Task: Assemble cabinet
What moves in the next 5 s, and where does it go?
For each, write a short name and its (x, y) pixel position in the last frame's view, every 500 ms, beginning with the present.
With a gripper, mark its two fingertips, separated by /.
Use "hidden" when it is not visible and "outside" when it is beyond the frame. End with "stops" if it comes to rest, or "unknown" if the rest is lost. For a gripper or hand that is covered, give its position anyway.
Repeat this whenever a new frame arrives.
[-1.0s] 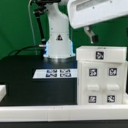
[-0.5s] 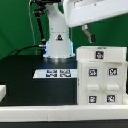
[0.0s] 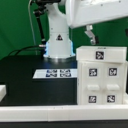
gripper: (98, 43)/(126, 36) (102, 46)/(119, 42) (98, 50)/(111, 46) (95, 55)/(108, 50) (94, 54)/(108, 50) (91, 53)/(111, 50) (91, 53)/(113, 51) (94, 53)/(112, 52) (97, 53)/(109, 53) (101, 52)/(105, 53) (102, 51)/(101, 54)

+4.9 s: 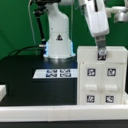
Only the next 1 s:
white cabinet top block: (102, 55) (100, 54) (99, 54)
white cabinet body with doors: (102, 84) (99, 84) (98, 84)
gripper: (101, 52)/(103, 54) (102, 51)/(100, 54) (109, 43)/(109, 43)

